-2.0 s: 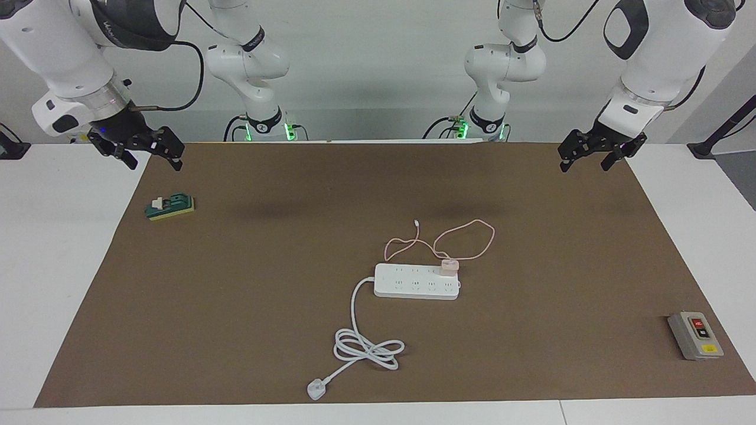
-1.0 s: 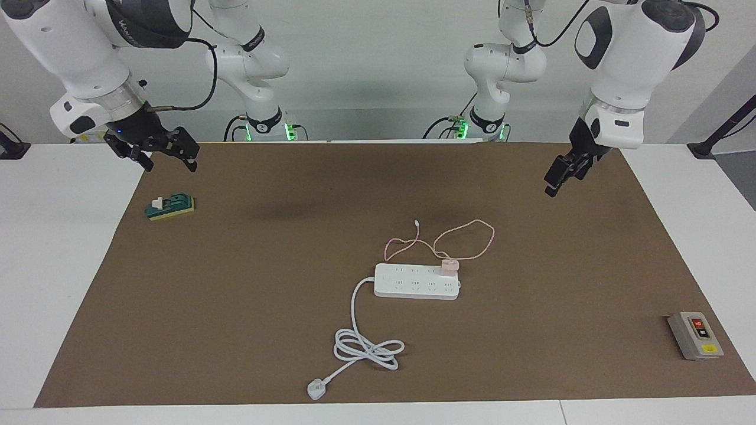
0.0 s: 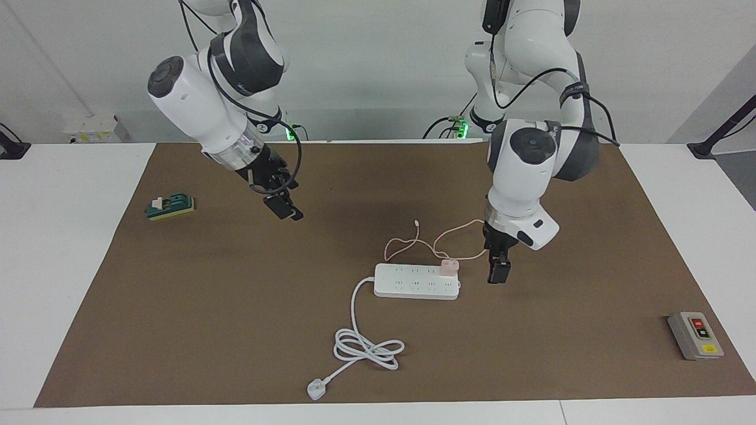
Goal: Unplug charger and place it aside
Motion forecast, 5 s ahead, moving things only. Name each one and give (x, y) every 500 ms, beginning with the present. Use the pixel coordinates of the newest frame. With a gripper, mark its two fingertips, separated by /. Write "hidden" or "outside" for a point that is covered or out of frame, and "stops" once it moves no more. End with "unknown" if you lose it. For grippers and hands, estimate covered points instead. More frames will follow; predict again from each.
robot's left gripper: (492, 281)/(488, 250) (476, 292)/(470, 260) (462, 287)/(456, 256) (460, 288)/(455, 257) (456, 290)/(451, 259) (453, 287)/(449, 260) (447, 275)/(446, 265) stops
robot's right gripper: (297, 189)/(300, 217) (344, 206)/(343, 234) (357, 237)/(356, 266) (374, 255)/(374, 285) (390, 261)/(390, 290) (390, 265)/(390, 294) (404, 255)/(406, 284) (398, 261)/(400, 289) (393, 267)/(396, 295) stops

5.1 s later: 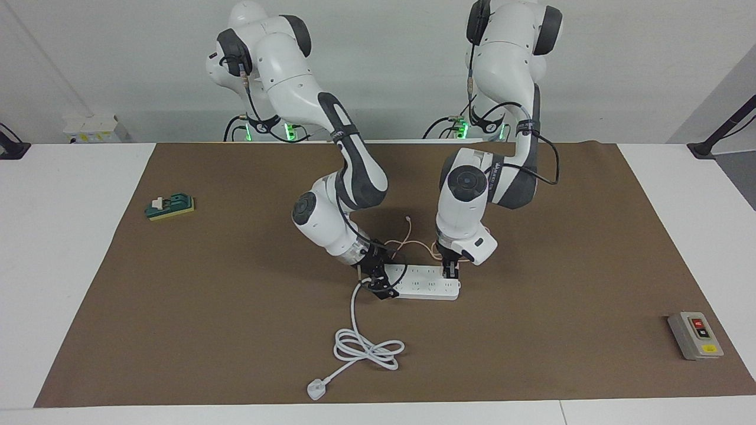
pink charger with cable: (449, 267) (449, 267) (491, 234) (531, 242) (607, 238) (618, 220) (582, 221) (557, 220) stops
robot's left gripper: (447, 275)/(446, 265) (447, 275)/(447, 265) (488, 238)/(488, 227) (527, 246)/(529, 235) (599, 236)/(607, 231) (611, 213)/(620, 212) (576, 218)/(584, 219) (550, 218)/(558, 219) (549, 213)/(561, 216) (558, 209)/(580, 216) (591, 195)/(623, 198)
robot's right gripper: (394, 268)/(396, 294) (394, 268)/(396, 294) (394, 268)/(396, 294) (393, 267)/(396, 295) (394, 267)/(397, 294) (377, 262)/(380, 290) (326, 220)/(324, 247) (266, 195)/(283, 215) (200, 198)/(234, 206) (199, 195)/(235, 202) (168, 177)/(207, 181)

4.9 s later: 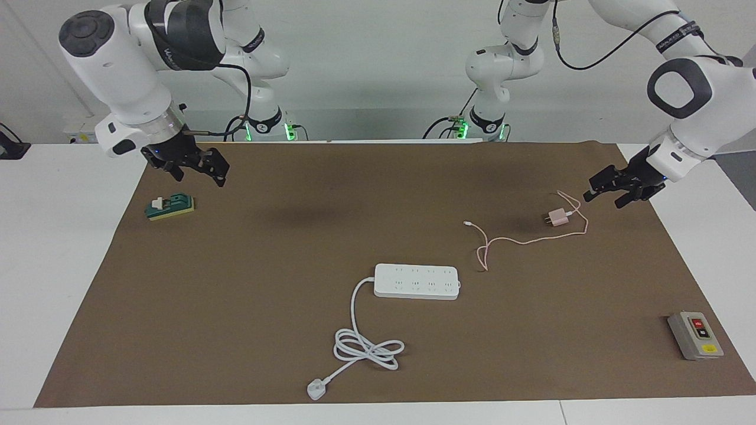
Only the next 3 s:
robot's left gripper: (588, 199)/(617, 204) (594, 186)/(629, 183) (595, 165)/(632, 161) (592, 162)/(629, 157) (587, 163)/(624, 159) (582, 162)/(620, 159) (571, 160)/(609, 158)
robot's right gripper: (183, 178)/(221, 183) (128, 168)/(166, 174) (133, 170)/(174, 171) (132, 170)/(172, 172) (132, 174)/(175, 176) (138, 176)/(181, 177) (139, 176)/(182, 177)

